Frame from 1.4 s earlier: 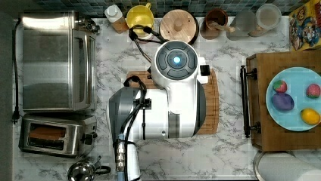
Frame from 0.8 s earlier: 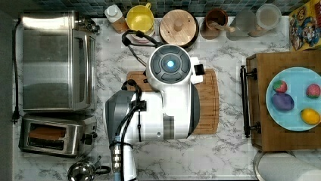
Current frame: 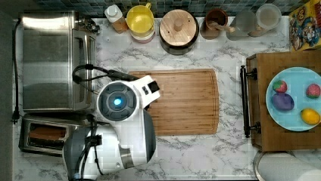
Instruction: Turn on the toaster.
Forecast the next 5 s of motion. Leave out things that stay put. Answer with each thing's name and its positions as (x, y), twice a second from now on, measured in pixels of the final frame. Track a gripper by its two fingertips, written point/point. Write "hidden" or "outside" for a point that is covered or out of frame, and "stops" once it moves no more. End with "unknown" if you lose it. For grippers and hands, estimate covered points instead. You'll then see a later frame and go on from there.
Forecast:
gripper: (132, 102)/(128, 101) (112, 118)/(107, 117) (99, 126)/(94, 126) (96, 136)/(91, 136) (94, 143)/(89, 143) (87, 146)/(82, 147) (88, 141)/(84, 142) (95, 139)/(91, 138) (96, 138)/(91, 138) (94, 140)/(90, 140) (95, 138)/(91, 138)

